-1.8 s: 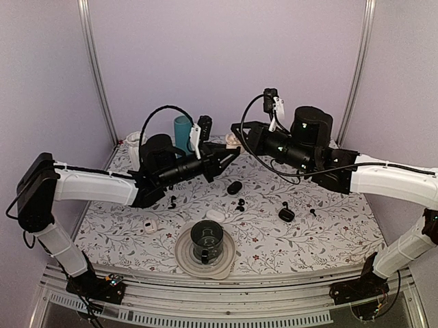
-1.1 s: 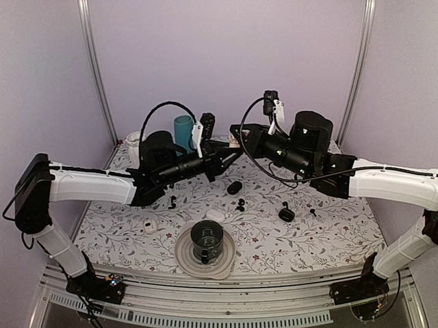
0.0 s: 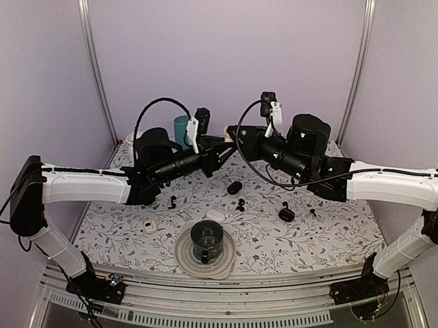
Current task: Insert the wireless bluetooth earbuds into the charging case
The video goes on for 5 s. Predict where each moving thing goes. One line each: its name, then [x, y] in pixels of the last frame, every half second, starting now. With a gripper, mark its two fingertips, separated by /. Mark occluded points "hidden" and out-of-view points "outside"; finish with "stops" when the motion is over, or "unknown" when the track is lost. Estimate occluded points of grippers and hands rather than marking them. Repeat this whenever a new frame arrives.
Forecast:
robot's left gripper: [234, 142]/[238, 145] [232, 144]/[236, 147] [223, 133]/[226, 137] [226, 138]/[226, 143] [227, 142]/[226, 147] [229, 141]/[229, 145] [230, 138]/[230, 143] [222, 138]/[225, 148] [192, 156]/[199, 162] [180, 186]/[185, 188] [179, 204]/[182, 205]
robot's right gripper: [228, 130]/[233, 130] [227, 131]/[237, 132] [238, 132]/[255, 129] [239, 151]/[245, 138] [232, 150]/[234, 143] [233, 146]/[233, 142] [234, 144]/[234, 140] [234, 145]/[235, 142] [235, 145]/[236, 142] [235, 147]/[236, 144] [238, 151]/[240, 148]

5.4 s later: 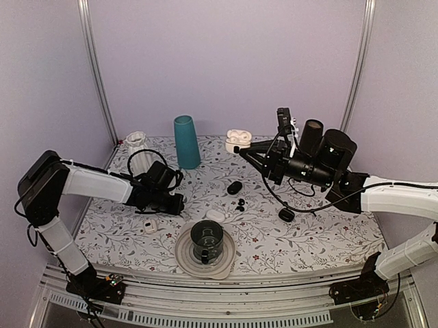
white charging case: [238, 141] [240, 141] [241, 143] [241, 144] [242, 144] [242, 145] [240, 153] [231, 163] [221, 168] [216, 168] [216, 169]
white earbud: [185, 216] [185, 216] [185, 216] [185, 216] [185, 215] [185, 214] [187, 193] [198, 169] [205, 160] [212, 160] hidden
robot's left gripper: [180, 207]/[183, 207] [179, 208]/[183, 209] [179, 209]/[183, 210] [179, 209]/[184, 210] [180, 209]/[183, 210] [181, 206]/[184, 207] [183, 188]/[186, 189] [194, 164]/[196, 166] [200, 154]/[202, 157] [210, 153]/[212, 156] [214, 159]/[216, 162]
robot's right gripper: [241, 151]/[243, 148] [243, 151]/[245, 148] [244, 153]/[246, 149] [245, 153]/[247, 150] [245, 153]/[247, 150] [245, 154]/[247, 151] [242, 160]/[245, 158] [233, 169]/[235, 168] [224, 174]/[227, 173] [220, 174]/[222, 173] [218, 176]/[220, 174]

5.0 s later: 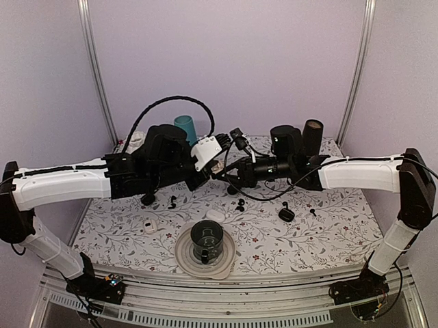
white charging case: [216, 169] [216, 169] [216, 167] [217, 164] [218, 161] [218, 159] [218, 156] [218, 150] [217, 147] [215, 145] [211, 149]
robot's left gripper: [214, 159]/[216, 163] [215, 159]/[217, 163] [215, 158]/[217, 162] [215, 156]/[218, 161] [215, 153]/[219, 160] [217, 152]/[220, 157] [223, 153]/[224, 155] [213, 139]/[216, 143] [190, 120]/[195, 125] [195, 133]/[201, 136] [207, 137]/[211, 142]
robot's right gripper: [218, 176]/[220, 174] [218, 175]/[220, 173] [218, 172]/[220, 170] [218, 169]/[220, 167] [219, 164]/[221, 162] [220, 164]/[222, 162] [220, 164]/[221, 161] [220, 157]/[221, 154] [221, 154]/[223, 151] [221, 154]/[221, 151] [217, 156]/[218, 154]

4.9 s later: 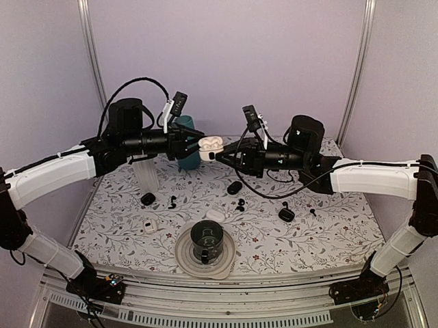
white charging case: [211, 148] [225, 152] [261, 154] [288, 164] [293, 176] [295, 180] stops
robot's left gripper: [205, 137]/[209, 141] [205, 130]/[209, 137] [199, 139]/[206, 147] [193, 138]/[201, 146] [190, 138]/[197, 147] [190, 138]/[197, 146] [191, 137]/[198, 145] [194, 140]/[201, 147] stops
robot's right gripper: [217, 155]/[218, 153] [224, 152]/[224, 151] [269, 153]/[271, 154] [291, 171]/[293, 174] [291, 178]/[294, 181] [294, 177]/[304, 184] [293, 180]/[306, 185] [287, 203]/[300, 206] [285, 208]/[296, 210] [282, 212]/[291, 213] [276, 216]/[287, 216]

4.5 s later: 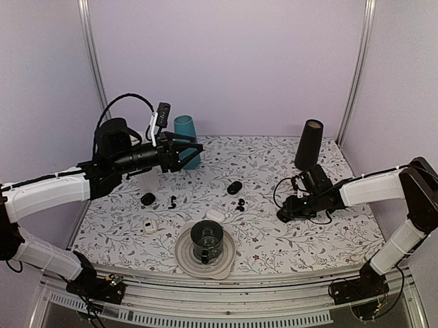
black charging case: [284, 215] [281, 213] [276, 207] [267, 188] [255, 168] [242, 171] [239, 177] [237, 180] [235, 177] [229, 164] [227, 156]
robot's left gripper: [195, 141]/[202, 148] [196, 141]/[203, 149] [198, 143]/[205, 150] [208, 151]/[212, 157] [225, 167]/[225, 174] [235, 177]/[233, 186] [238, 179]/[236, 186] [237, 184]/[236, 188] [236, 186]/[235, 190] [228, 166]/[228, 171] [226, 156]/[226, 161]
robot's right gripper: [282, 212]/[291, 213] [276, 216]/[287, 216] [277, 211]/[282, 211] [267, 184]/[271, 184] [256, 169]/[259, 167] [245, 173]/[247, 169] [242, 179]/[243, 175] [240, 183]/[241, 179] [239, 180]/[243, 170] [241, 167]/[246, 156] [236, 158]/[240, 147]

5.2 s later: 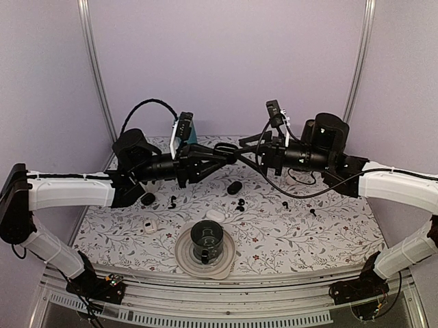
black charging case: [226, 154] [224, 154] [219, 151] [212, 147] [206, 143] [202, 140] stops
robot's left gripper: [226, 157]/[225, 161] [224, 159]/[223, 164] [218, 156]/[218, 160] [208, 149]/[209, 153] [205, 148]/[206, 152] [202, 145]/[203, 149] stops
robot's right gripper: [235, 153]/[240, 143] [235, 140]/[243, 133] [234, 143]/[242, 136] [257, 140]/[268, 139] [283, 173]/[294, 176] [283, 193]/[293, 197] [281, 203]/[292, 207] [271, 205]/[283, 209] [280, 200]/[292, 204] [280, 196]/[288, 198] [282, 201]/[289, 202]

